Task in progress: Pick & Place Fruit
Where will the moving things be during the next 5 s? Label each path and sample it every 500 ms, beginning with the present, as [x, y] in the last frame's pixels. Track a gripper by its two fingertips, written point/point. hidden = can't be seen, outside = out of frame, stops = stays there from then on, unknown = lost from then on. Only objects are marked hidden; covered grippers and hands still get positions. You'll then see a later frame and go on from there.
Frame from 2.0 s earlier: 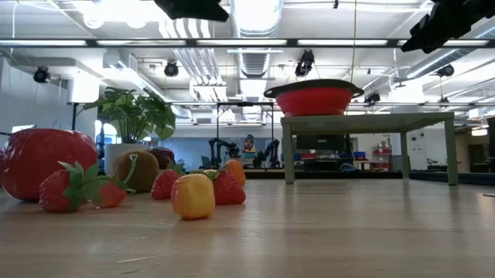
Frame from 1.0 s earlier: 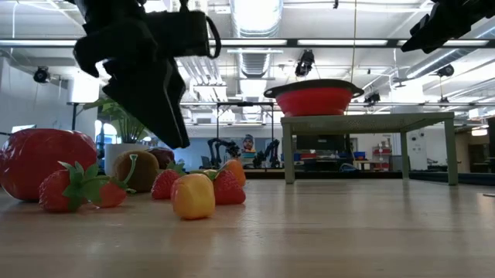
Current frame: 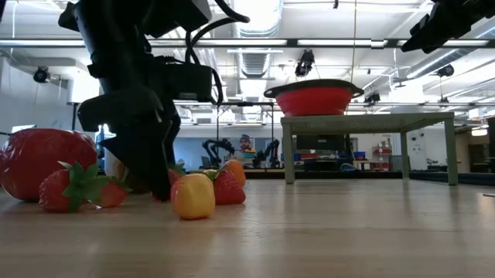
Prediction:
red strawberry: [166, 184] [166, 184] [166, 185] [165, 182] [228, 108] [294, 41] [302, 20] [289, 43] hidden hidden hidden
robot's left gripper: [171, 184]/[164, 193] [170, 185]/[166, 191] [170, 185]/[166, 191] [170, 185]/[166, 190] [232, 106]/[232, 105] [293, 43]/[299, 40] [300, 19]/[308, 15] [280, 40]/[288, 38] [286, 68]/[293, 67] [286, 76]/[293, 76] [284, 79]/[294, 78]

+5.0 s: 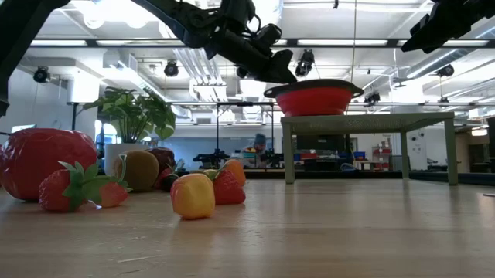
large red strawberry: [226, 188] [226, 188] [226, 188] [226, 188] [226, 188] [226, 188] [226, 188] [228, 188] [235, 188] [241, 189] [247, 188]
robot's left gripper: [284, 79]/[294, 78] [288, 67]/[297, 67] [276, 64]/[282, 62] [254, 75]/[254, 69] [244, 72]/[235, 62] [241, 106]/[228, 101] [227, 139]/[207, 137] [225, 169]/[201, 172] [229, 182]/[207, 186] [224, 188]/[209, 191] [223, 186]/[217, 187]

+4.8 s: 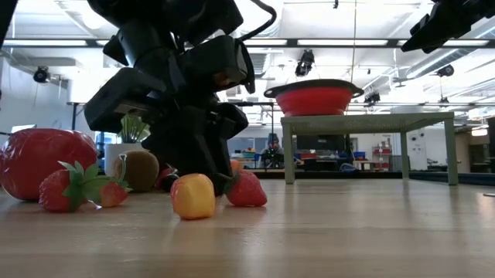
large red strawberry: [244, 189] [251, 186] [258, 183] [310, 118] [329, 58] [316, 47] [296, 65] [285, 80] hidden hidden hidden
robot's left gripper: [224, 187]/[213, 189] [221, 186]/[220, 186] [230, 180]/[229, 180] [289, 122]/[289, 122] [313, 60]/[313, 60] [290, 46]/[290, 46] [277, 71]/[277, 71] [276, 80]/[276, 80] [277, 81]/[277, 81] [277, 71]/[280, 73] [274, 61]/[273, 61]

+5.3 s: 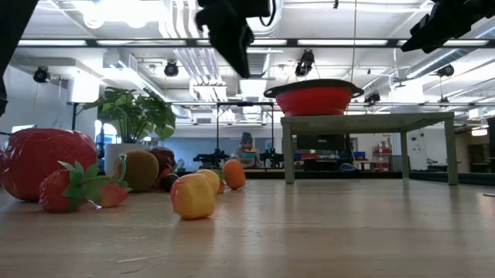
red strawberry with short stem: [166, 177] [166, 177] [166, 177] [166, 177] [166, 177] [164, 177] [171, 172] [184, 164] [221, 139] [295, 86] [317, 52]
robot's left gripper: [243, 76]/[240, 75] [207, 108]/[201, 105] [184, 147]/[178, 146] [183, 163]/[177, 163] [182, 163]/[175, 163] [177, 163]/[174, 163] [173, 163]/[173, 163] [175, 160]/[175, 160] [232, 115]/[232, 115] [298, 59]/[298, 59] [315, 27]/[315, 27]

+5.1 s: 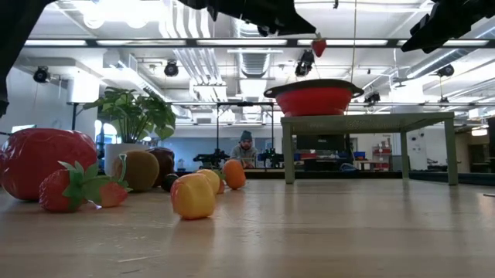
red strawberry with short stem: [319, 46] [305, 70] hidden hidden hidden hidden hidden hidden hidden hidden hidden
robot's left gripper: [311, 28]/[311, 28] [299, 54]/[299, 54] [291, 76]/[291, 76] [289, 81]/[289, 82] [288, 78]/[291, 78] [286, 53]/[289, 52] [268, 36]/[268, 34] [234, 14]/[228, 8] [182, 46]/[171, 39] [130, 124]/[117, 121] [130, 148]/[115, 145]

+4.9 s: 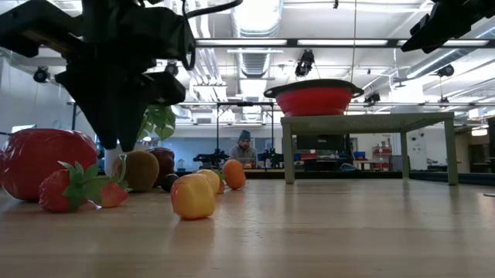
small strawberry with long stem: [111, 192] [109, 192] [107, 192] [108, 191] [134, 170] [215, 103] [287, 69] [315, 43] [310, 51] [301, 67] [295, 77]
robot's left gripper: [125, 145]/[110, 143] [131, 156]/[116, 154] [125, 159]/[112, 157] [116, 162]/[115, 162] [139, 134]/[139, 134] [207, 70]/[207, 70] [270, 44]/[270, 44] [302, 21]/[302, 21] [293, 25]/[293, 25] [283, 50]/[283, 50] [286, 64]/[286, 64]

